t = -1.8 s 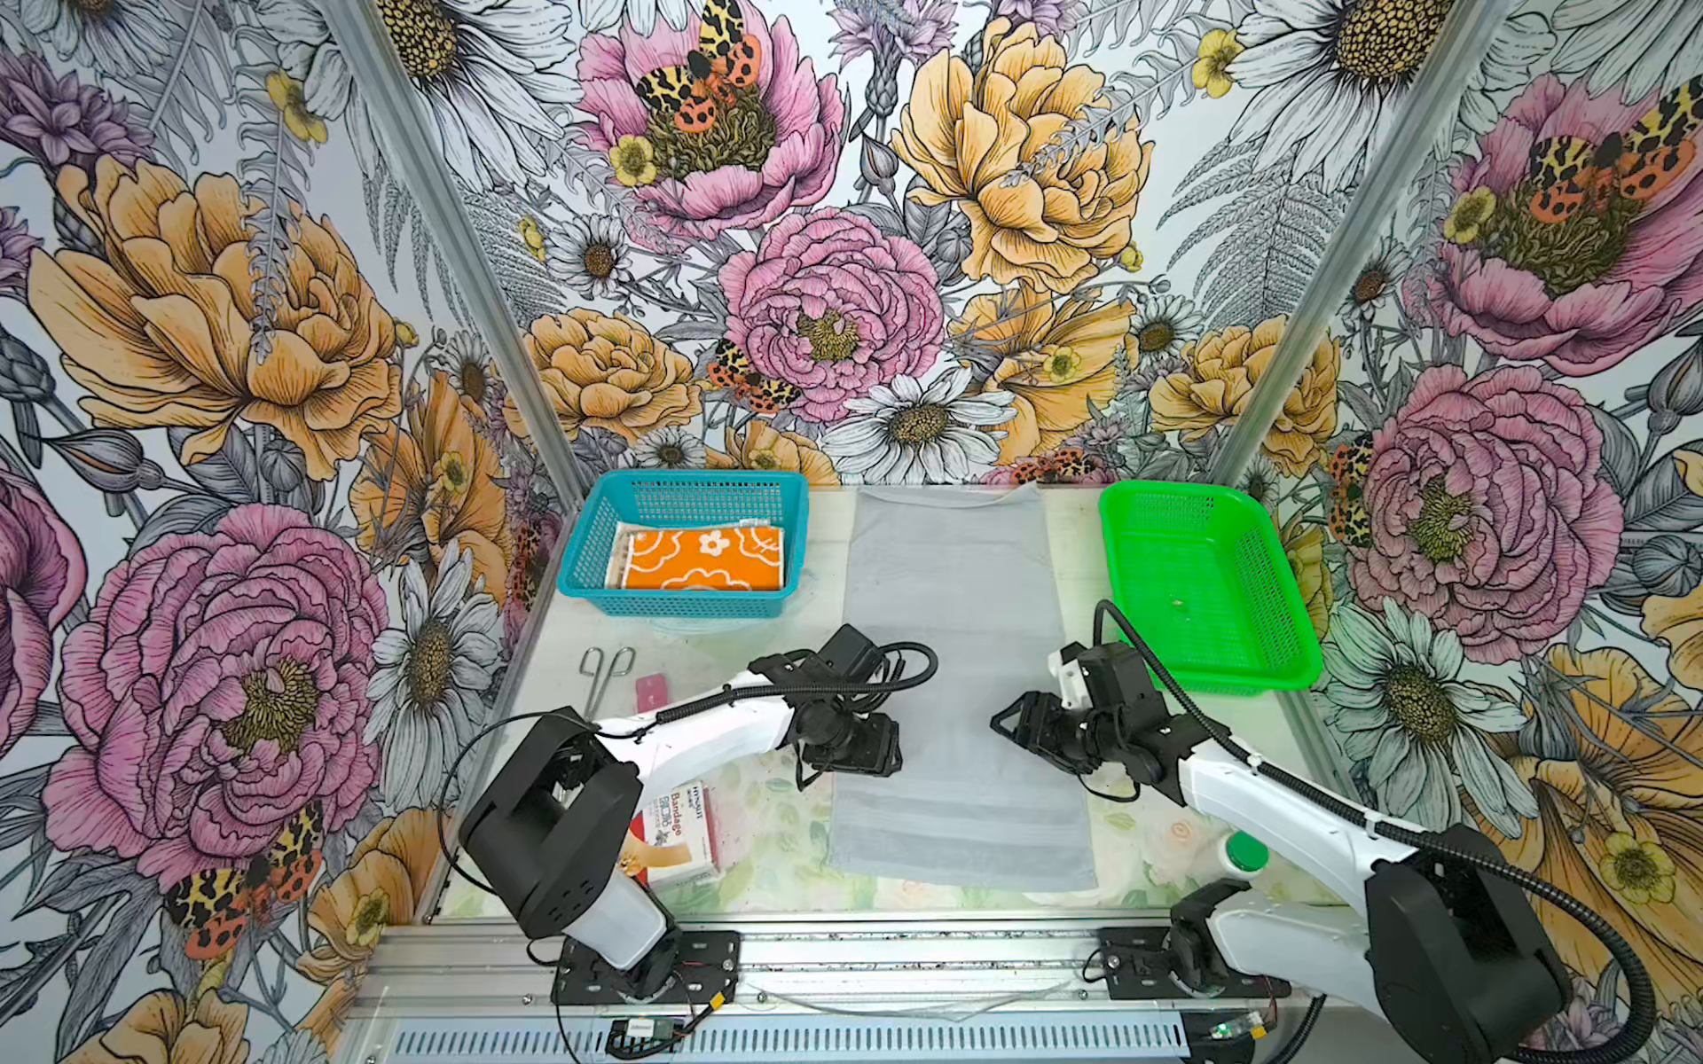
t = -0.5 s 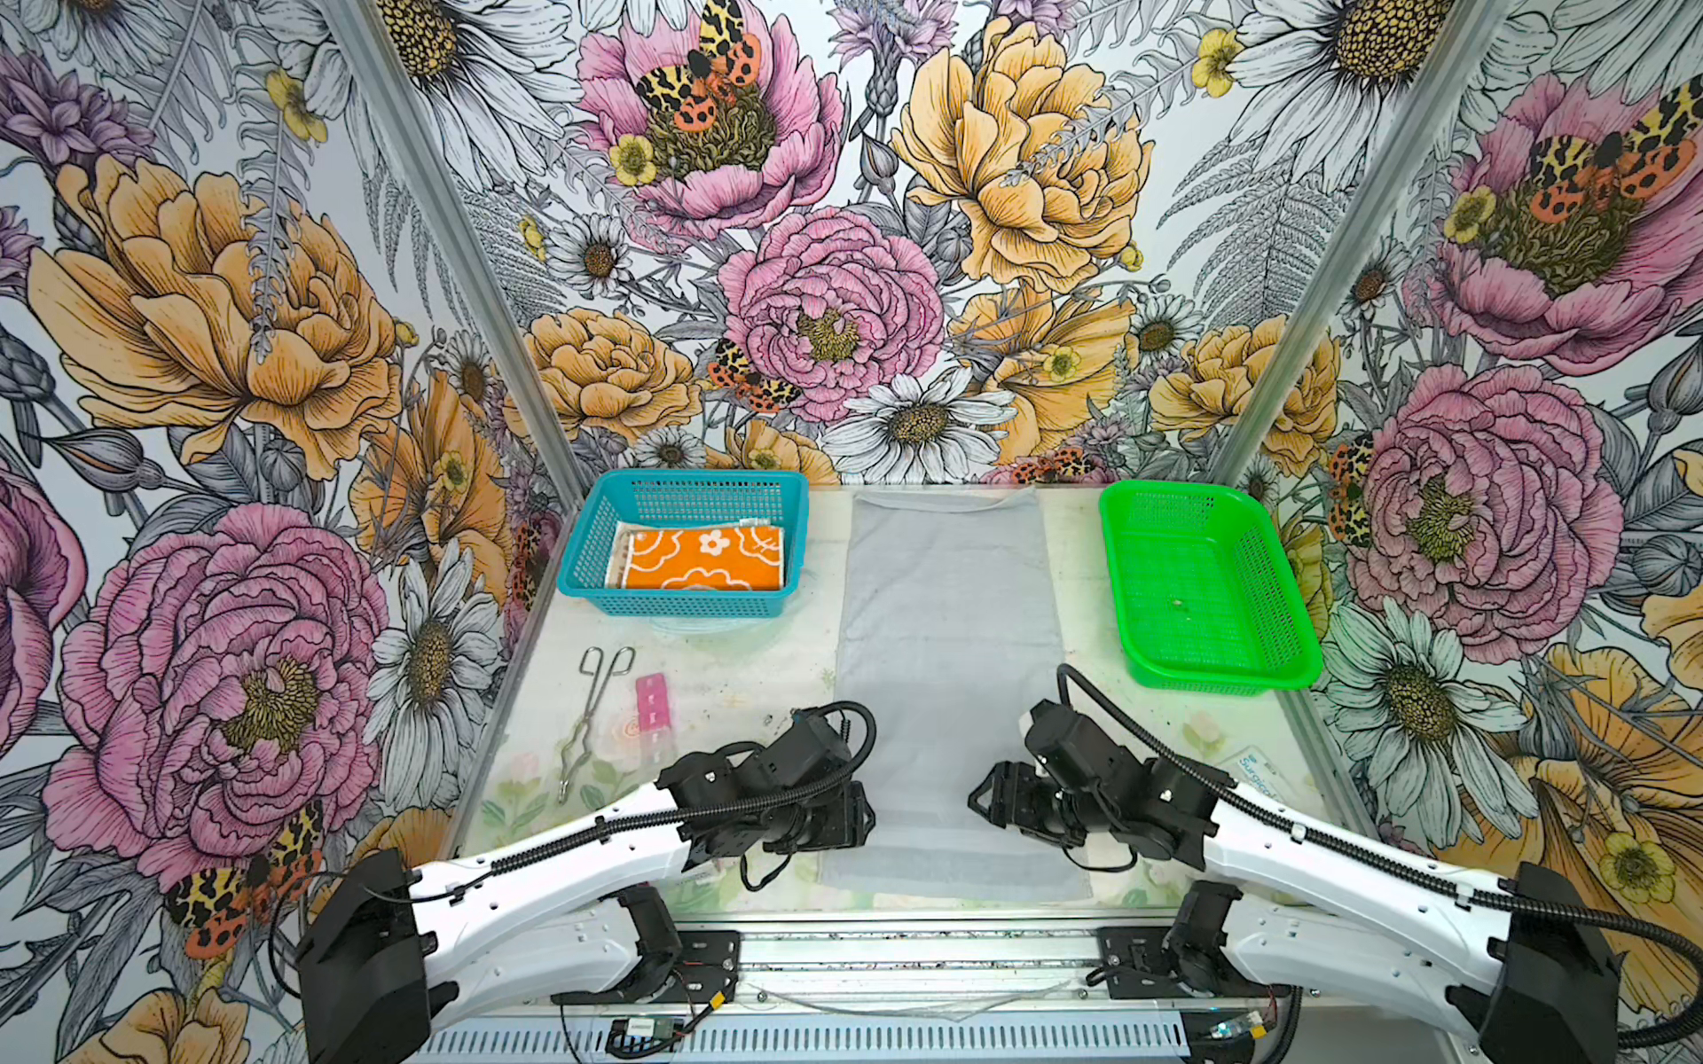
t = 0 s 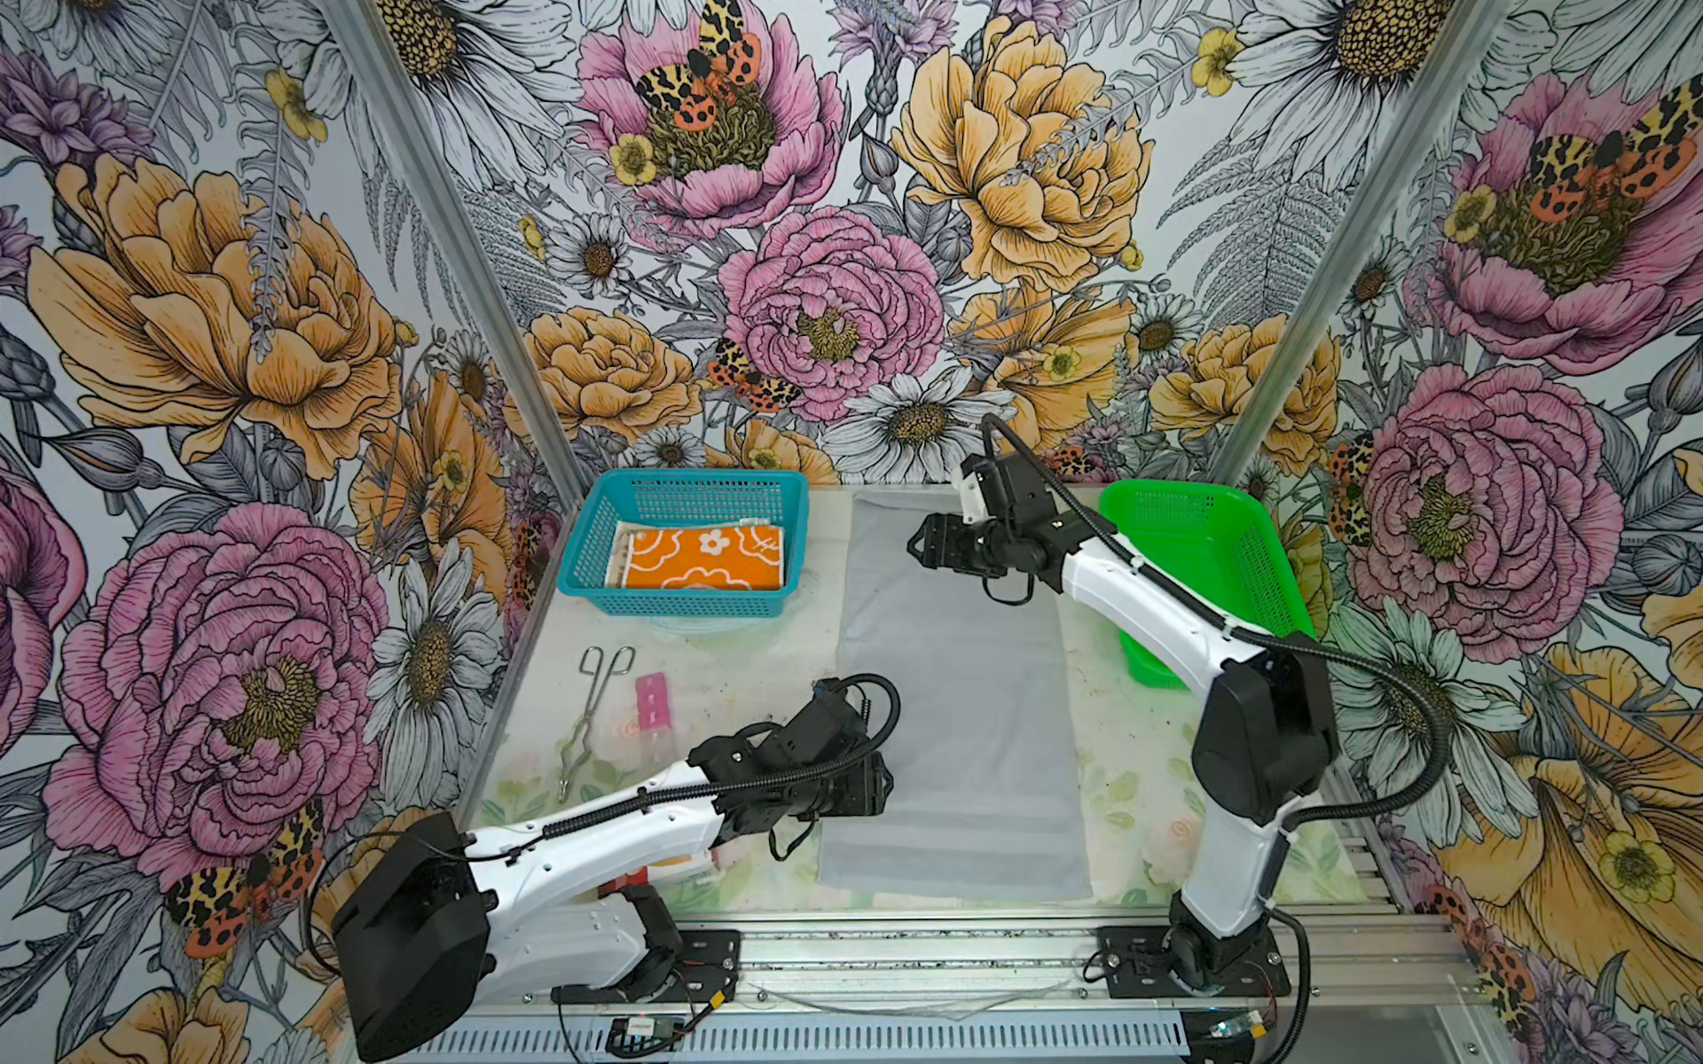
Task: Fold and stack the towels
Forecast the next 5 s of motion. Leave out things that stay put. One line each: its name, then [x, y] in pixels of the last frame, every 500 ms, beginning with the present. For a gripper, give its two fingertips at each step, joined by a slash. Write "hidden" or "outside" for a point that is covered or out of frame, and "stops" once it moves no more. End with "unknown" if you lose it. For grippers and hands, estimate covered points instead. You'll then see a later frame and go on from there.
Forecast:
robot's left gripper: [847, 786]/[891, 784] [843, 779]/[887, 775] [829, 731]/[891, 730] [833, 735]/[895, 734] [841, 744]/[900, 738] [834, 750]/[893, 742] [834, 772]/[893, 761] [832, 805]/[889, 792] [799, 814]/[856, 798] [812, 861]/[844, 858] [799, 890]/[829, 890]
robot's right gripper: [911, 545]/[951, 552] [901, 498]/[936, 503] [907, 504]/[941, 512] [904, 505]/[937, 512] [902, 490]/[935, 499] [913, 513]/[947, 522] [957, 497]/[989, 513] [980, 465]/[1002, 488] [977, 442]/[994, 465] [1005, 556]/[1037, 576] [1045, 804]/[1083, 821]

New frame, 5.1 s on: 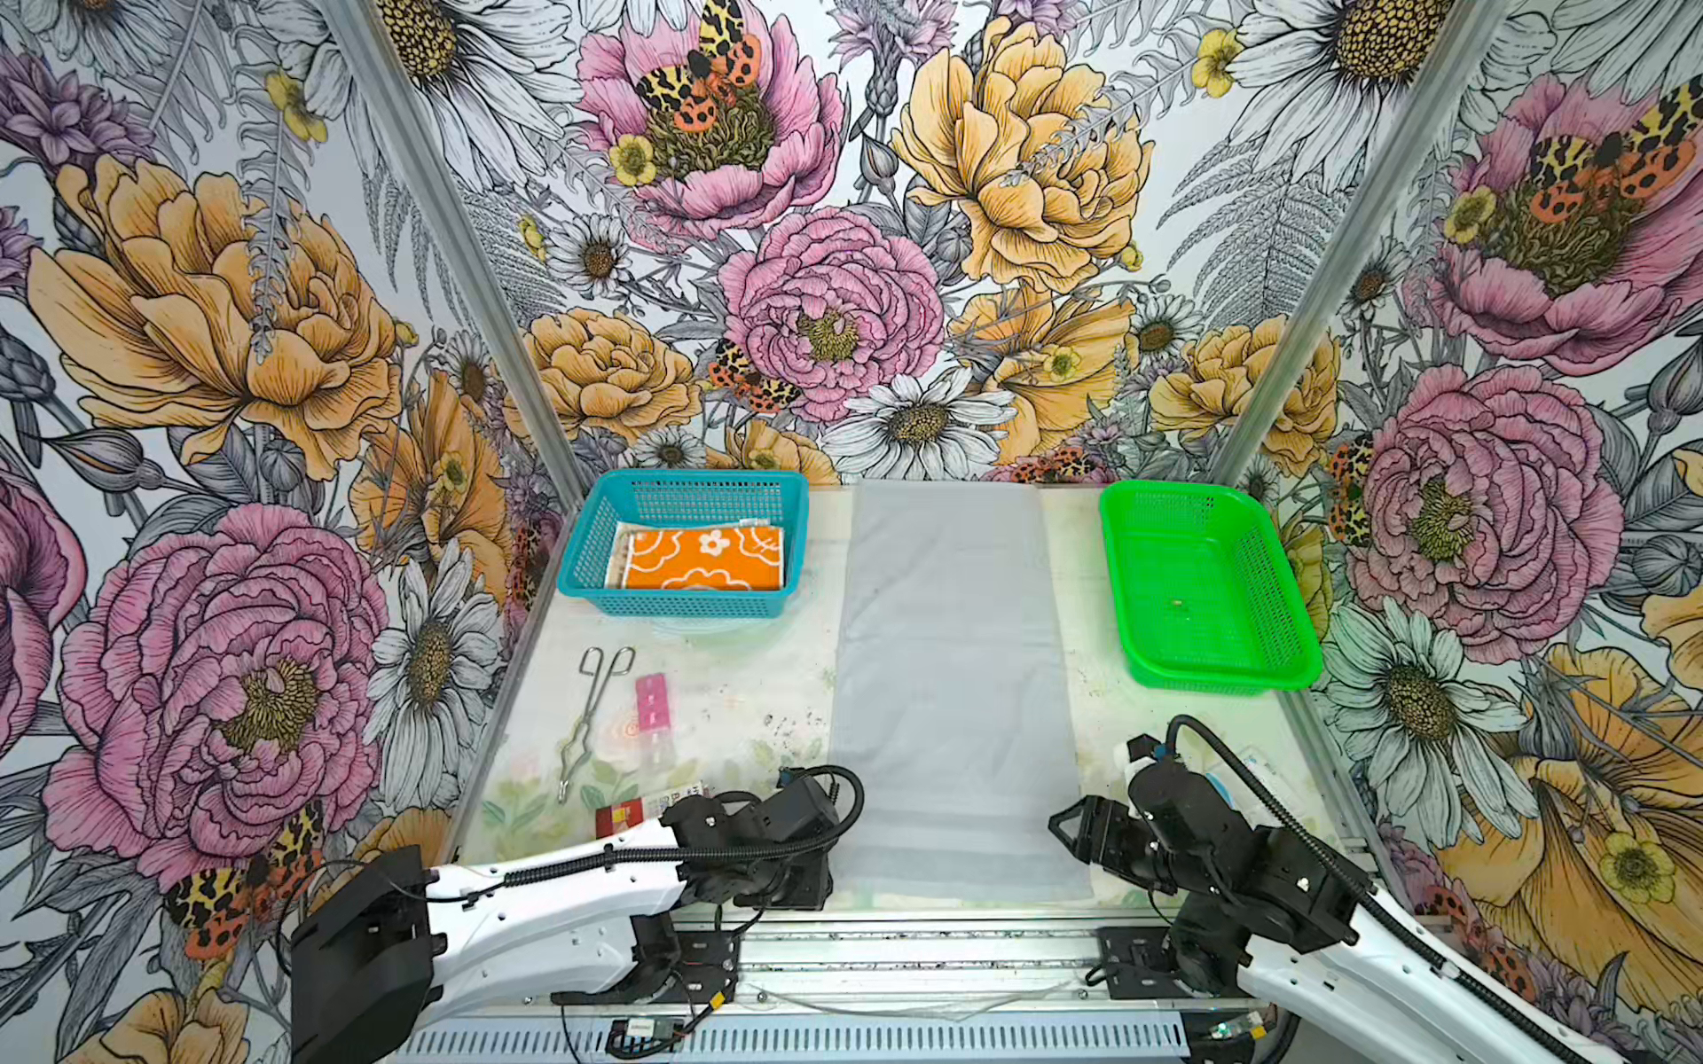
grey towel: [953, 686] [953, 686] [952, 687] [951, 688] [946, 693] [942, 710] [951, 675] [955, 645] [961, 622] stops
robot's left gripper: [801, 889]/[829, 889] [829, 876]/[838, 876] [834, 875]/[836, 875] [834, 875]/[835, 875] [814, 873]/[816, 873] [808, 871]/[810, 871] [798, 798]/[800, 798] [849, 655]/[851, 655] [862, 552]/[863, 552] [860, 508]/[861, 508] [854, 546]/[855, 546]
robot's right gripper: [1052, 823]/[1090, 840] [1065, 866]/[1105, 882] [1077, 878]/[1106, 891] [1076, 885]/[1082, 887] [1060, 873]/[1062, 873] [1067, 866]/[1068, 866] [1105, 804]/[1107, 804] [1122, 666]/[1124, 667] [1064, 558]/[1065, 558] [1040, 527]/[1041, 527] [1045, 525]/[1046, 526]

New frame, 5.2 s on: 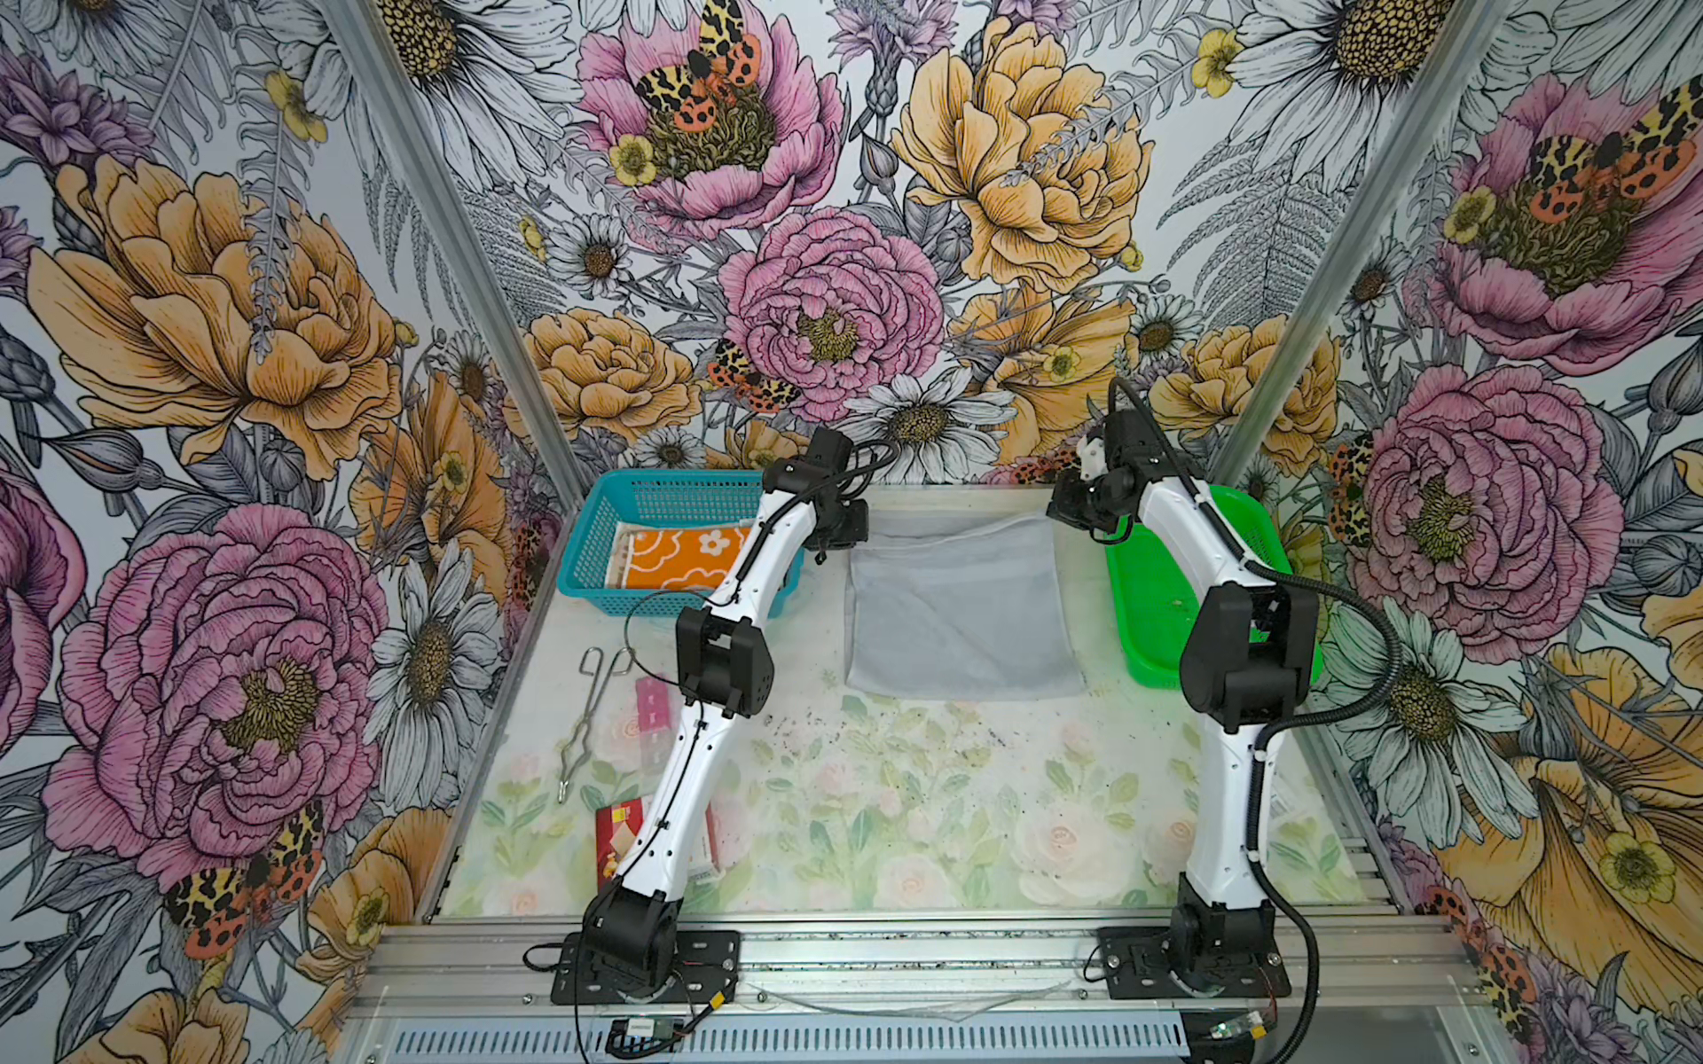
grey towel: [958, 609] [955, 606] [955, 601] [955, 600] [955, 599] [953, 601] [941, 616] [929, 630] [904, 681] [903, 686] [908, 702]
robot's left gripper: [852, 540]/[853, 540] [849, 516]/[850, 516] [857, 507]/[858, 507] [847, 477]/[879, 474] [842, 564]/[876, 568] [834, 676]/[863, 673] [846, 675]/[867, 671] [822, 719]/[823, 719] [801, 799]/[802, 799] [800, 803]/[802, 802] [804, 822]/[806, 822]
robot's right gripper: [1054, 509]/[1055, 509] [1042, 513]/[1043, 514] [1041, 501]/[1042, 502] [1030, 496]/[1056, 508] [1021, 575]/[1055, 587] [1050, 669]/[1082, 683] [1056, 668]/[1073, 676] [1066, 734]/[1068, 735] [1032, 743]/[1062, 753] [1014, 761]/[1038, 767] [1045, 819]/[1047, 820]

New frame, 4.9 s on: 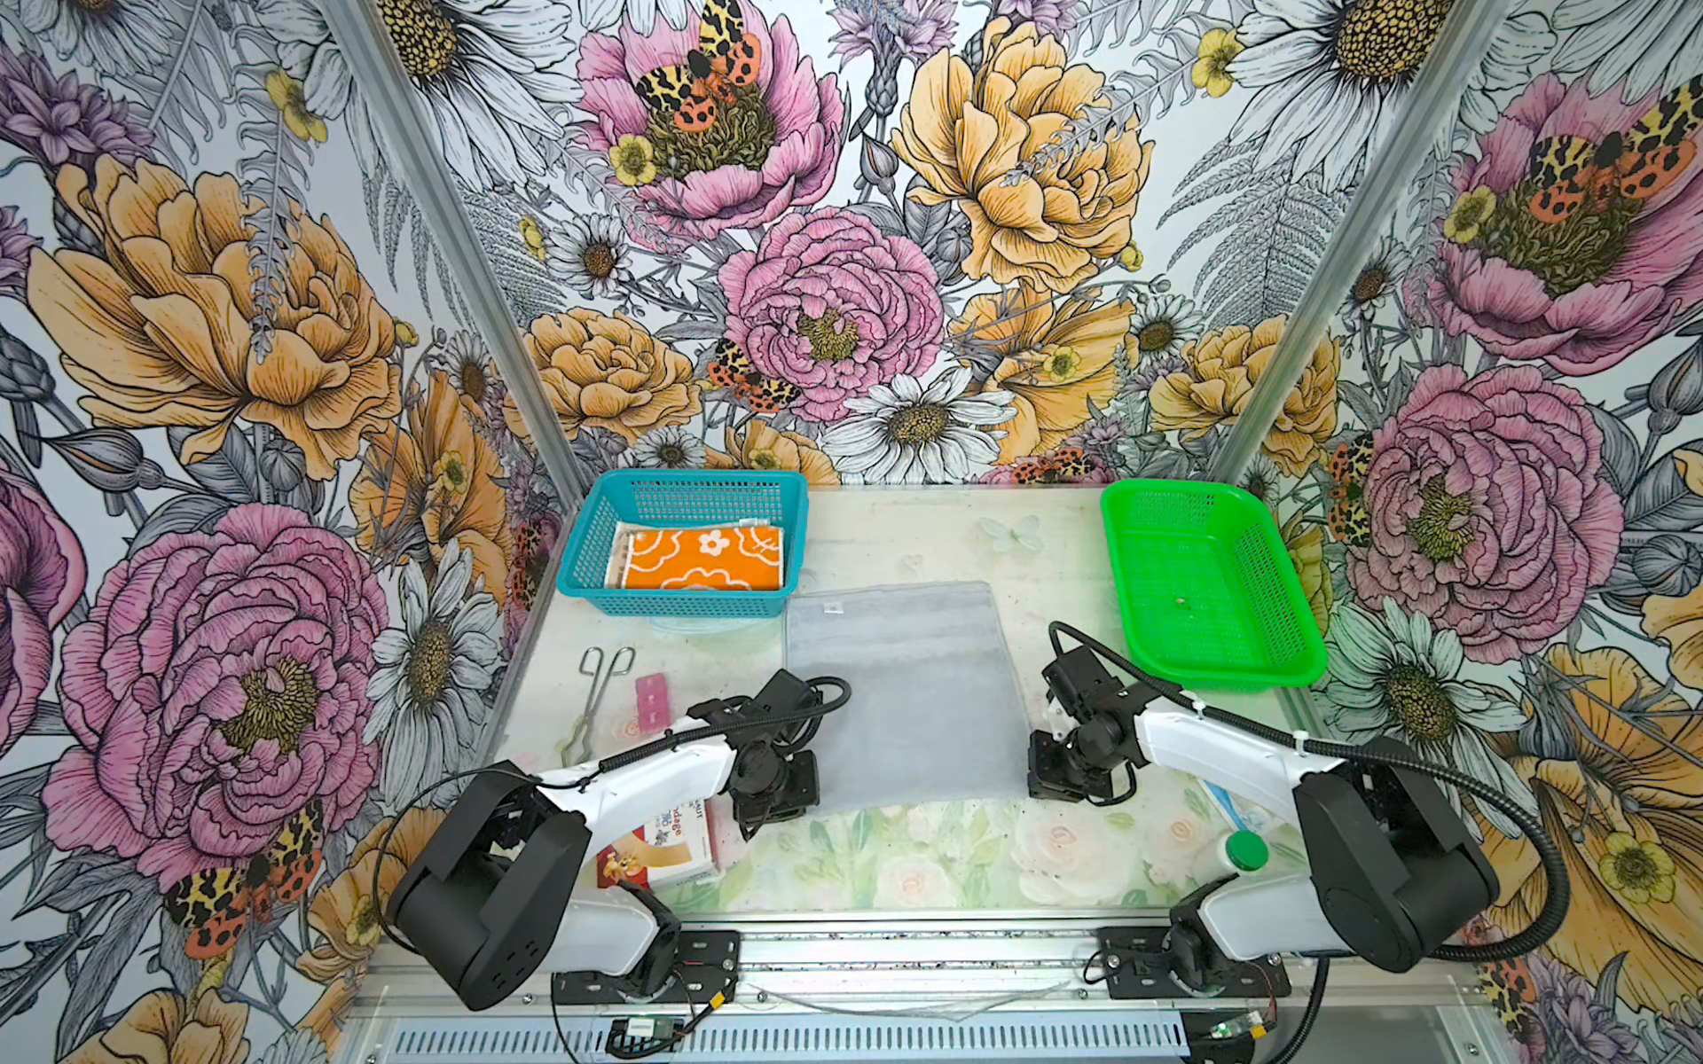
grey towel: [905, 697] [923, 721] [942, 745] [942, 745] [942, 745] [946, 755] stops
robot's left gripper: [801, 815]/[803, 814] [809, 839]/[816, 837] [784, 869]/[806, 862] [791, 860]/[812, 853] [801, 853]/[818, 848] stops
robot's right gripper: [1033, 794]/[1035, 794] [1070, 860]/[1074, 861] [1075, 870]/[1100, 876] [1066, 851]/[1088, 858] [1058, 851]/[1072, 856] [1055, 872]/[1077, 879] [1069, 891]/[1095, 898] [1084, 890]/[1108, 900] [1067, 902]/[1089, 911] [1071, 909]/[1073, 910] [1074, 891]/[1076, 892]

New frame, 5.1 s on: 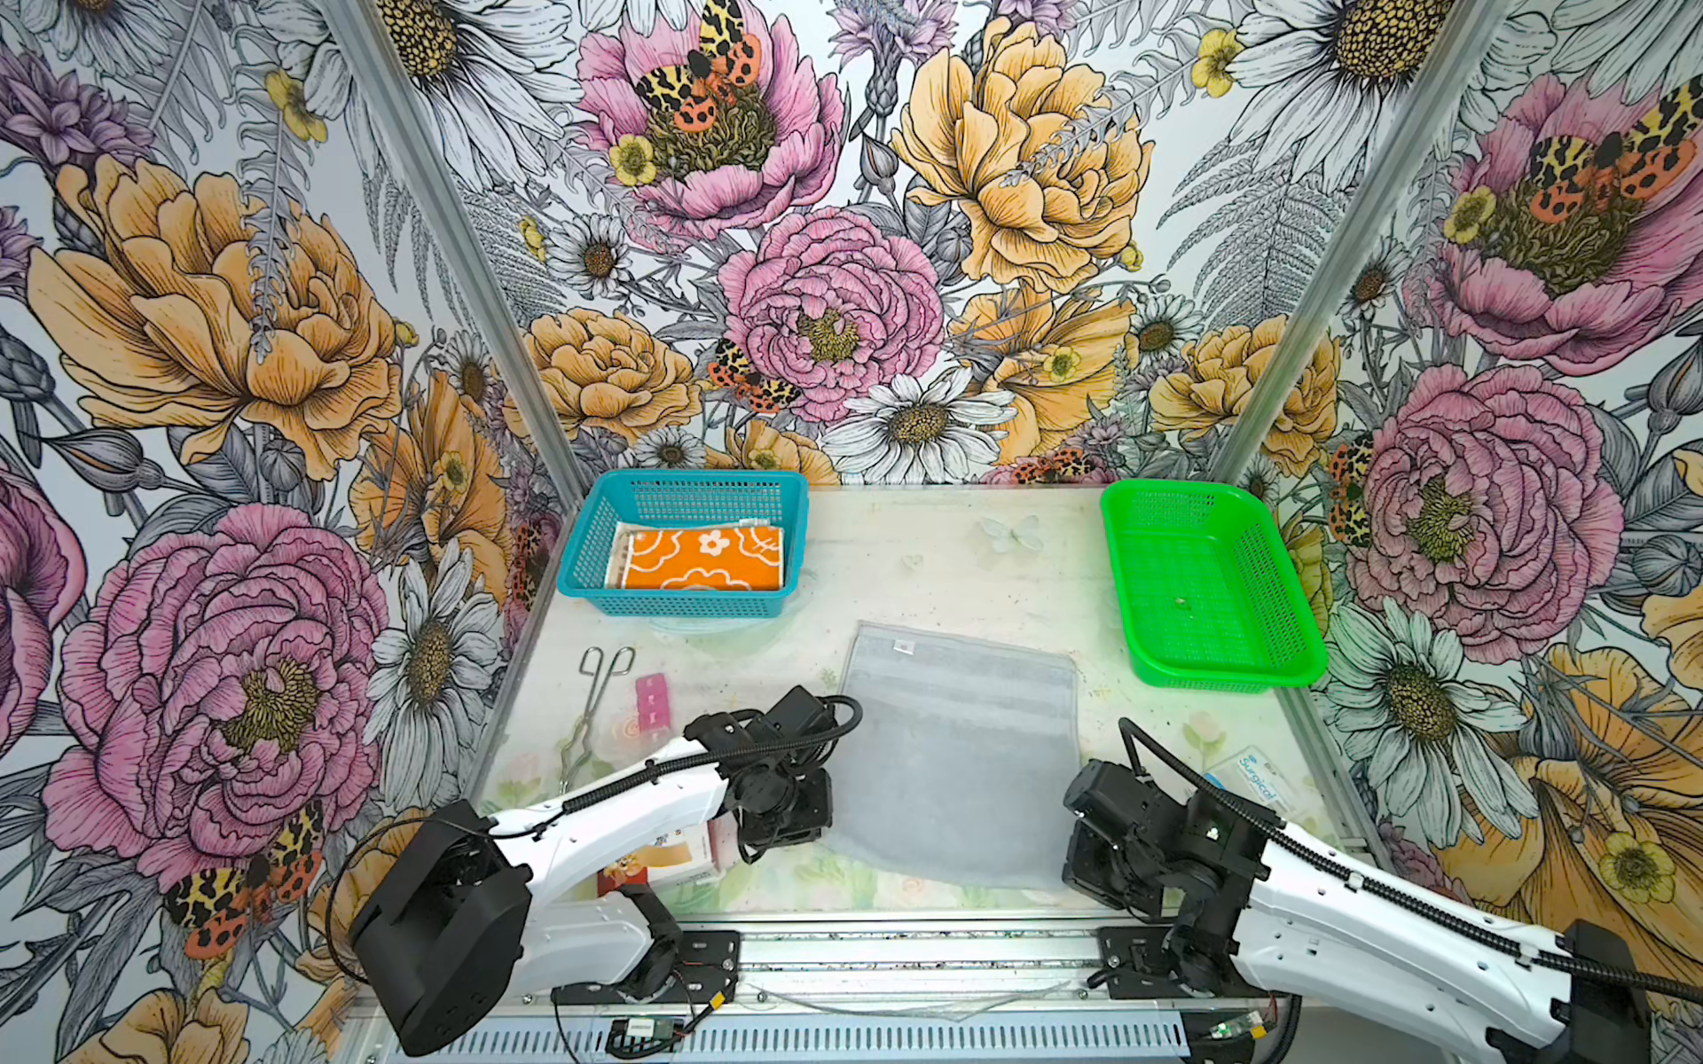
grey towel: [953, 761] [961, 726] [961, 705] [963, 702] [958, 694] stops
robot's left gripper: [816, 834]/[818, 834] [846, 745]/[847, 744] [856, 653]/[857, 652] [863, 643]/[864, 643] [860, 625]/[861, 625] [863, 624]/[864, 623] [861, 603]/[878, 601] [835, 621]/[862, 620] [825, 664]/[860, 658] [834, 667]/[863, 660] [854, 659]/[883, 651]
robot's right gripper: [1074, 880]/[1075, 881] [1078, 775]/[1080, 776] [1086, 712]/[1087, 713] [1079, 692]/[1081, 692] [1071, 671]/[1072, 671] [1073, 670]/[1075, 670] [1075, 665]/[1083, 667] [1039, 637]/[1062, 643] [1042, 697]/[1068, 706] [1060, 698]/[1086, 708] [1063, 700]/[1088, 709]

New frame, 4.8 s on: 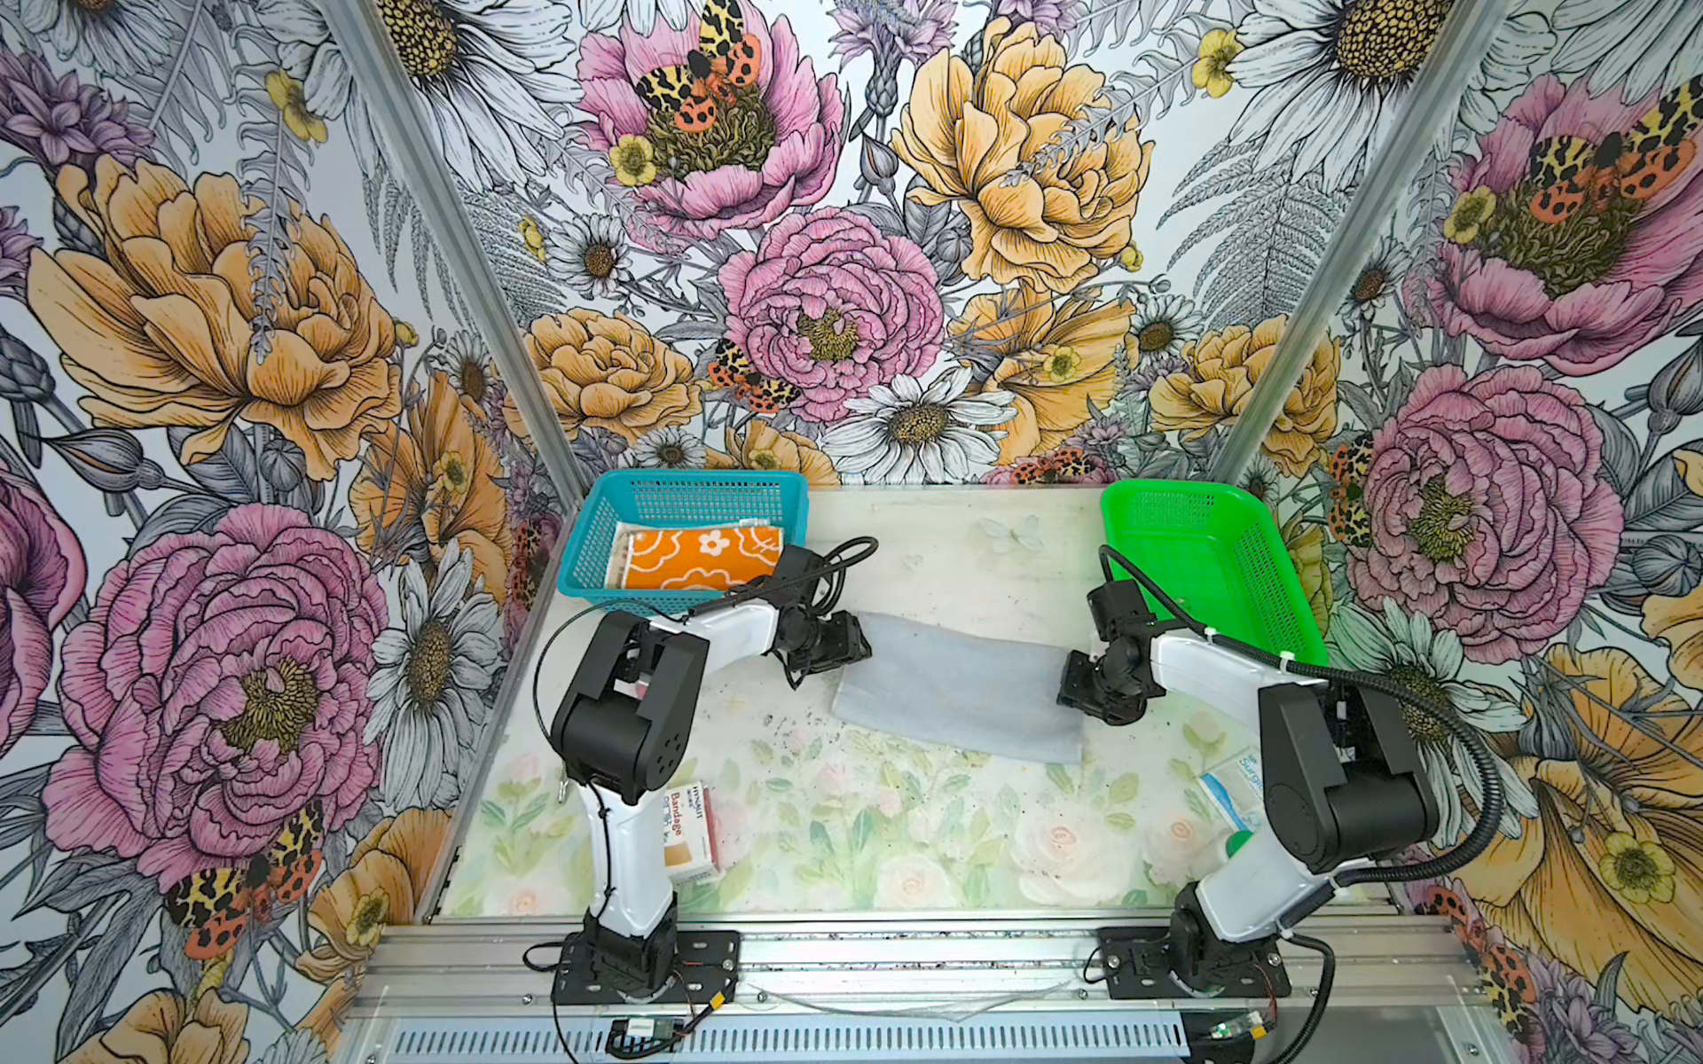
grey towel: [961, 686] [960, 686] [944, 673] [889, 622] [838, 580] [800, 547] [748, 521] [721, 519] [708, 532] [700, 541] [697, 545]
robot's left gripper: [843, 663]/[872, 655] [881, 660]/[884, 660] [868, 624]/[870, 624] [849, 539]/[851, 539] [783, 511]/[785, 511] [736, 487]/[739, 487] [677, 473]/[679, 472] [640, 476]/[642, 475] [625, 478]/[628, 477] [635, 497]/[638, 497] [597, 500]/[639, 491]
robot's right gripper: [1062, 699]/[1087, 708] [1064, 700]/[1089, 709] [1061, 687]/[1099, 702] [997, 697]/[1032, 704] [938, 620]/[991, 619] [920, 647]/[977, 645] [908, 658]/[966, 658] [905, 660]/[964, 660] [899, 667]/[959, 668] stops

